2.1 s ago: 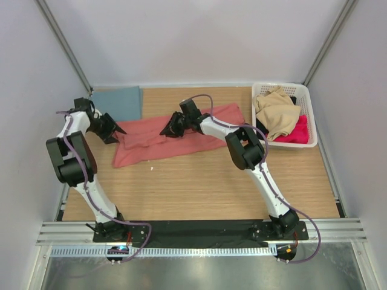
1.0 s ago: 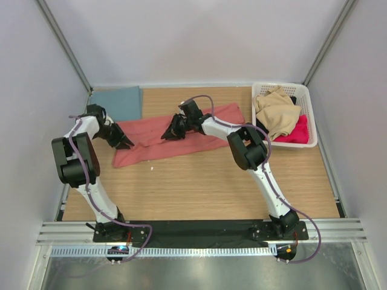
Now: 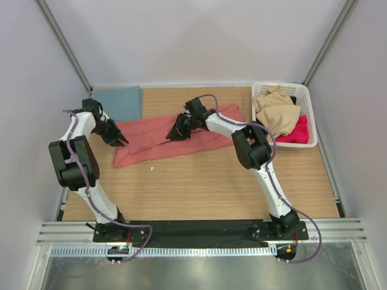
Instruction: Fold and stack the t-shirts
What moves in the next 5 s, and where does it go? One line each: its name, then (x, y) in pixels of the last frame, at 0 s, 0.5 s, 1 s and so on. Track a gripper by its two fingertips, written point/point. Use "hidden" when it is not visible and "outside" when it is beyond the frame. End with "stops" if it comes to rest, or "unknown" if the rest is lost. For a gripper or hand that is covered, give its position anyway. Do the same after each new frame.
salmon pink t-shirt: (178, 136) (178, 136) (178, 136) (178, 136) (178, 136) (178, 136) (178, 136) (178, 136) (178, 136) (184, 143) (200, 161)
robot's left gripper: (125, 145)/(128, 142) (136, 143)/(138, 140) (129, 154)/(136, 149) (130, 151)/(141, 145) (146, 165)/(158, 160) (145, 166)/(157, 159) (144, 157)/(156, 148) (146, 150)/(157, 140) (143, 155)/(154, 146) (143, 155)/(155, 147) (163, 154)/(176, 151)
robot's right gripper: (167, 138)/(169, 140) (172, 132)/(177, 134) (178, 127)/(189, 128) (207, 121)/(220, 117) (212, 126)/(224, 119) (209, 131)/(221, 123) (189, 127)/(200, 117) (188, 136)/(197, 125) (189, 140)/(198, 129) (191, 149)/(202, 140) (198, 180)/(212, 176)

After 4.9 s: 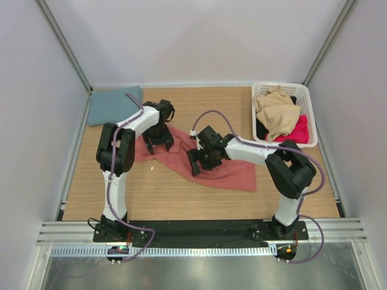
salmon pink t-shirt: (195, 159) (216, 169) (196, 159) (195, 157) (196, 157) (195, 156) (188, 147) (185, 142) stops
robot's left gripper: (154, 155)/(167, 150) (179, 144)/(193, 143) (171, 125)/(182, 120) (170, 118)/(182, 112) (153, 117)/(167, 112) (140, 167)/(155, 161) (138, 176)/(154, 172) (148, 182)/(162, 178) (161, 200)/(172, 194) (167, 202)/(176, 196) (169, 205)/(177, 199)
robot's right gripper: (194, 175)/(207, 169) (196, 180)/(211, 182) (172, 160)/(186, 167) (185, 168)/(201, 170) (189, 151)/(206, 149) (177, 135)/(193, 132) (173, 129)/(187, 127) (172, 122)/(188, 121) (209, 148)/(225, 146) (225, 176)/(238, 178) (223, 182)/(233, 184)

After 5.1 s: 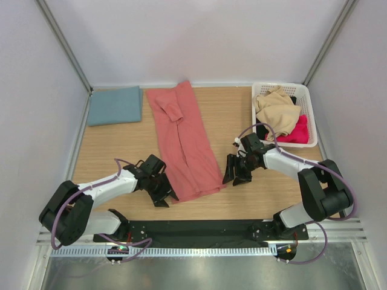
salmon pink t-shirt: (185, 142) (185, 142) (185, 142) (185, 142) (184, 145) (186, 151) (184, 135) (184, 131) (184, 130) stops
robot's left gripper: (169, 205)/(177, 199) (169, 203)/(176, 198) (171, 200)/(176, 197) (173, 199)/(174, 199) (167, 201)/(167, 201) (162, 208)/(162, 208) (156, 171)/(156, 171) (159, 145)/(159, 145) (158, 138)/(159, 138) stops
robot's right gripper: (223, 182)/(233, 184) (222, 183)/(231, 185) (221, 183)/(230, 185) (219, 183)/(225, 185) (222, 192)/(222, 192) (221, 201)/(221, 201) (214, 162)/(214, 162) (208, 141)/(208, 141) (206, 135)/(206, 135) stops

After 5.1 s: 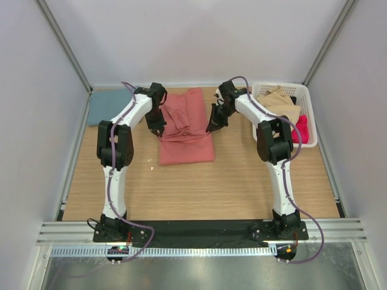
robot's left gripper: (159, 136)/(161, 136) (147, 123)/(157, 121) (136, 156)/(147, 152) (136, 161)/(147, 157) (138, 164)/(148, 160) (164, 149)/(169, 146) (170, 162)/(171, 161) (169, 159)/(171, 158) (176, 162)/(177, 161) (168, 158)/(171, 157) (159, 169)/(161, 168)
robot's right gripper: (208, 132)/(208, 132) (208, 122)/(217, 123) (186, 146)/(196, 144) (186, 140)/(196, 139) (186, 124)/(196, 124) (200, 116)/(209, 118) (198, 148)/(198, 148) (195, 149)/(195, 149) (191, 165)/(191, 165) (194, 156)/(194, 156) (207, 159)/(207, 159)

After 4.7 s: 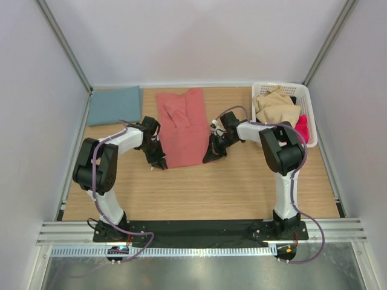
robot's left gripper: (164, 168)/(167, 167) (161, 155)/(164, 153) (168, 157)/(170, 156) (167, 138)/(170, 136) (159, 141)/(165, 139) (150, 162)/(160, 157) (156, 173)/(164, 167) (159, 171)/(164, 166) (163, 167)/(163, 167) stops
robot's right gripper: (204, 162)/(204, 162) (205, 150)/(205, 150) (205, 152)/(205, 152) (200, 128)/(200, 128) (206, 126)/(208, 127) (214, 142)/(222, 145) (214, 162)/(222, 165) (214, 161)/(222, 163) (211, 163)/(219, 167) (209, 160)/(215, 164) (210, 161)/(211, 162)

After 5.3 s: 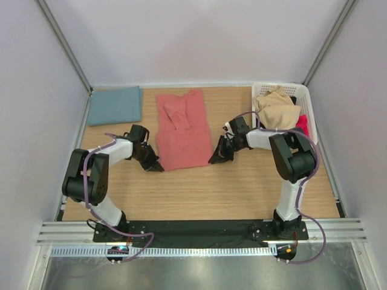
salmon pink t-shirt: (183, 130) (188, 151) (189, 156) (188, 149) (188, 144) (189, 140) (190, 137) (190, 138) (190, 145) (190, 168) (190, 169)
robot's left gripper: (163, 170)/(163, 170) (165, 190)/(165, 190) (159, 187)/(159, 187) (157, 148)/(157, 148) (160, 129)/(161, 129) (165, 124)/(165, 123) (153, 113)/(161, 109) (177, 136)/(182, 135) (176, 161)/(180, 160) (168, 172)/(180, 171) (154, 150)/(163, 149)
robot's right gripper: (210, 163)/(210, 163) (217, 190)/(217, 190) (220, 182)/(220, 182) (213, 147)/(213, 147) (211, 131)/(211, 131) (212, 125)/(212, 125) (211, 107)/(218, 111) (205, 133)/(212, 135) (206, 159)/(213, 160) (214, 167)/(225, 168) (215, 156)/(224, 157)

